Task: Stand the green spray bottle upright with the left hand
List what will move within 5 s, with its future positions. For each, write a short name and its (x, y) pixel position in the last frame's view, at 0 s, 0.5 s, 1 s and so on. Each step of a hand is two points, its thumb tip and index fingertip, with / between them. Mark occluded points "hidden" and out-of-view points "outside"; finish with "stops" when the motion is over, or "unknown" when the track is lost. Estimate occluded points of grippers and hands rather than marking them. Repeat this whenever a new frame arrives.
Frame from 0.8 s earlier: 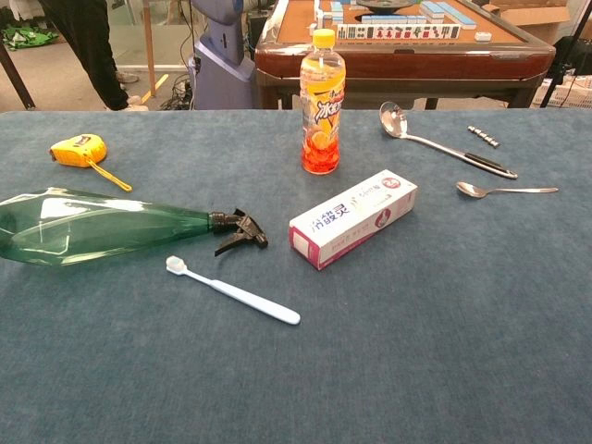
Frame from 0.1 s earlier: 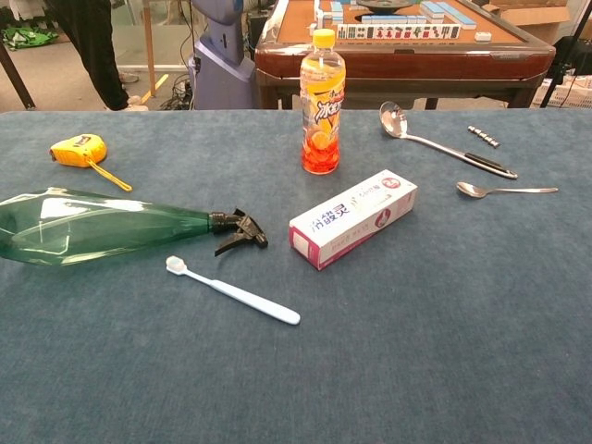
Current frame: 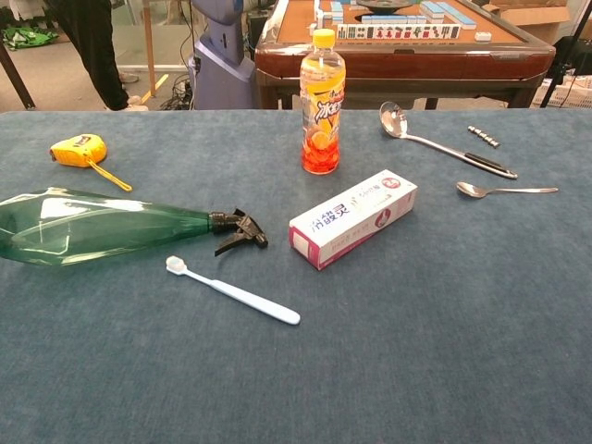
green spray bottle: (113, 227) (113, 227) (113, 224) (114, 213) (115, 203) (115, 203) (115, 203) (115, 203) (114, 204) (119, 191) (139, 149)
left robot hand: outside outside (34, 244)/(90, 153) (45, 227)/(95, 147) (53, 204)/(101, 128) (114, 220)/(166, 153) (141, 231)/(182, 179) (149, 237)/(183, 196) (136, 235)/(165, 196) (141, 209)/(160, 166) (157, 149)/(158, 100)

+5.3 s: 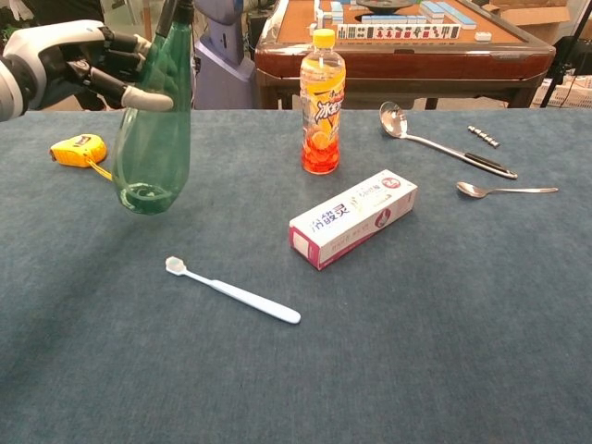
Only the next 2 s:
green spray bottle: (157, 113) (167, 125) (156, 131) (142, 132) (143, 131)
left robot hand: (171, 104)/(155, 51) (174, 113)/(155, 68) (161, 125)/(153, 77) (131, 131)/(136, 77) (107, 138)/(107, 74)

